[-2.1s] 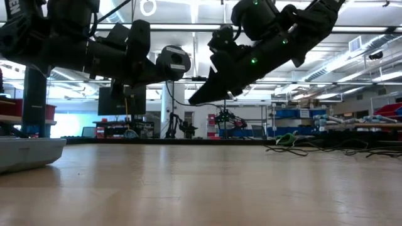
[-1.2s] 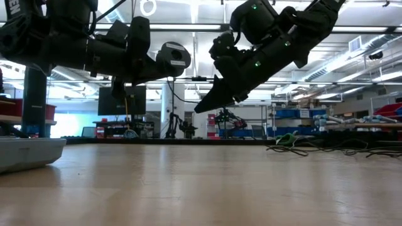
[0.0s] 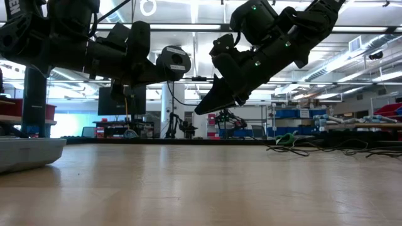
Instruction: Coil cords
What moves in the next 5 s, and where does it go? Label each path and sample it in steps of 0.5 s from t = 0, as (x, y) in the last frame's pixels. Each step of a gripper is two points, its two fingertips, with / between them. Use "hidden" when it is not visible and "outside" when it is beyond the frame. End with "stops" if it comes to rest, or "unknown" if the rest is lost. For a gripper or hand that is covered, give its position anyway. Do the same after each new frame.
black spool with white labels: (174, 63) (174, 63) (176, 64) (182, 80) (188, 82) (189, 76) (176, 73) (169, 74) (169, 74) (170, 73) (172, 70)
thin black cord: (292, 144) (292, 144) (295, 145) (281, 141) (276, 140) (276, 143) (275, 144) stops
robot's left gripper: (169, 77)/(169, 77) (169, 77)/(169, 77) (170, 78)/(170, 78) (175, 94)/(175, 94) (182, 93)/(182, 93) (187, 85)/(187, 85) (171, 86)/(171, 86) (165, 87)/(165, 87) (165, 87)/(165, 87) (165, 87)/(165, 87) (168, 84)/(168, 84)
robot's right gripper: (197, 112)/(198, 112) (198, 113)/(199, 113) (218, 117)/(218, 117) (215, 72)/(215, 72) (192, 59)/(192, 59) (185, 88)/(185, 89) (210, 114)/(211, 114) (224, 104)/(225, 104) (212, 86)/(213, 88) (201, 81)/(203, 83) (198, 94)/(200, 95)

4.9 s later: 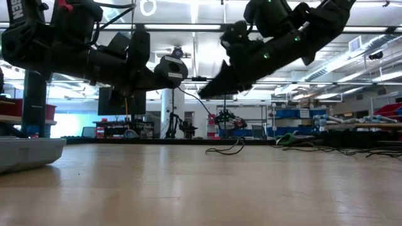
black spool with white labels: (171, 71) (175, 66) (177, 63) (179, 74) (181, 85) (178, 78) (175, 70) (155, 69) stops
thin black cord: (273, 144) (273, 144) (275, 146) (271, 145) (264, 144) (265, 144) (266, 145) (263, 146) stops
robot's left gripper: (167, 84)/(167, 84) (171, 79)/(171, 79) (173, 77)/(173, 77) (173, 88)/(173, 88) (174, 99)/(174, 99) (178, 94)/(178, 94) (170, 84)/(170, 84) (153, 83)/(153, 83) (154, 83)/(154, 83) (154, 82)/(154, 82) (156, 80)/(156, 80)
robot's right gripper: (200, 95)/(202, 96) (199, 96)/(201, 97) (210, 111)/(210, 111) (213, 97)/(213, 97) (195, 60)/(195, 60) (176, 82)/(177, 82) (187, 105)/(188, 105) (187, 86)/(188, 87) (160, 100)/(164, 102) (155, 91)/(160, 96) (153, 94)/(156, 96)

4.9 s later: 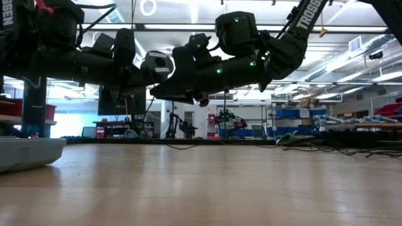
black spool with white labels: (157, 67) (157, 67) (158, 68) (163, 83) (159, 89) (156, 89) (155, 88) (154, 87) (158, 90) (162, 92) (163, 87)
thin black cord: (263, 146) (263, 146) (266, 146) (270, 146) (271, 146) (270, 146) (270, 146) (270, 146) (272, 144) stops
robot's left gripper: (156, 80)/(156, 80) (156, 80)/(156, 80) (156, 81)/(156, 81) (156, 100)/(156, 100) (157, 105)/(157, 105) (149, 102)/(149, 102) (150, 100)/(150, 100) (150, 100)/(150, 100) (150, 101)/(150, 101) (154, 107)/(154, 107) (162, 103)/(162, 103)
robot's right gripper: (153, 93)/(157, 96) (155, 95)/(155, 95) (171, 115)/(171, 115) (188, 59)/(188, 59) (208, 80)/(208, 80) (225, 89)/(225, 89) (187, 112)/(191, 116) (184, 129)/(190, 132) (188, 128)/(188, 129) (183, 70)/(183, 70) (150, 78)/(150, 78)

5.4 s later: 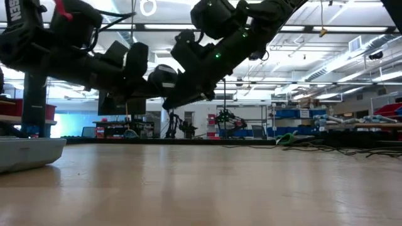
black spool with white labels: (163, 80) (142, 83) (141, 83) (143, 82) (147, 78) (157, 67) (159, 70) (168, 85) (176, 85) (169, 74) (157, 75)
robot's left gripper: (160, 94)/(160, 94) (140, 97)/(140, 97) (139, 97)/(139, 97) (142, 95)/(142, 95) (147, 89)/(147, 89) (155, 81)/(155, 81) (156, 83)/(156, 83) (160, 103)/(160, 103) (173, 96)/(173, 96) (172, 86)/(172, 86) (153, 89)/(153, 89)
robot's right gripper: (166, 108)/(167, 109) (204, 147)/(205, 147) (177, 108)/(178, 109) (163, 111)/(166, 110) (165, 116)/(168, 115) (167, 119)/(170, 118) (195, 124)/(195, 124) (190, 74)/(190, 74) (168, 69)/(168, 69) (190, 110)/(191, 110) (218, 127)/(219, 128)

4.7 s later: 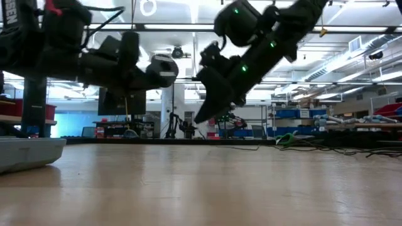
black spool with white labels: (162, 70) (157, 75) (160, 74) (160, 75) (160, 74) (161, 80) (164, 81) (167, 72) (165, 85) (168, 98) (169, 91)
thin black cord: (278, 146) (276, 146) (276, 146) (276, 146) (277, 146) (282, 144) (284, 145) (287, 145) (287, 145) (281, 147) (277, 149)
robot's left gripper: (159, 85)/(159, 85) (153, 89)/(153, 89) (157, 87)/(157, 87) (157, 89)/(157, 89) (157, 86)/(157, 86) (156, 96)/(156, 96) (159, 94)/(159, 94) (164, 81)/(164, 81) (159, 103)/(159, 103) (161, 112)/(161, 112) (163, 104)/(163, 104)
robot's right gripper: (197, 123)/(198, 123) (223, 108)/(223, 109) (183, 116)/(186, 116) (183, 130)/(187, 128) (196, 140)/(196, 139) (203, 92)/(203, 92) (199, 103)/(199, 103) (197, 126)/(197, 126) (217, 99)/(217, 99) (183, 70)/(183, 70) (161, 87)/(161, 87)

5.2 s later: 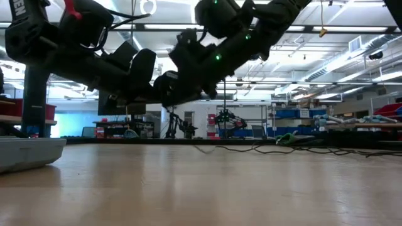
black spool with white labels: (169, 87) (162, 80) (157, 75) (164, 68) (166, 67) (167, 68) (168, 71) (167, 80) (165, 79) (165, 75) (165, 73)
robot's left gripper: (165, 99)/(165, 99) (155, 92)/(155, 92) (152, 91)/(152, 91) (163, 79)/(163, 79) (163, 81)/(163, 81) (163, 81)/(163, 81) (165, 81)/(165, 81) (162, 93)/(162, 93) (160, 93)/(160, 93) (161, 89)/(161, 89) (161, 88)/(161, 88)
robot's right gripper: (166, 107)/(166, 108) (199, 141)/(199, 140) (241, 120)/(241, 121) (215, 102)/(216, 103) (182, 119)/(186, 120) (186, 126)/(188, 127) (206, 107)/(206, 107) (184, 55)/(184, 55) (203, 94)/(204, 94) (215, 125)/(216, 125) (182, 131)/(188, 129)

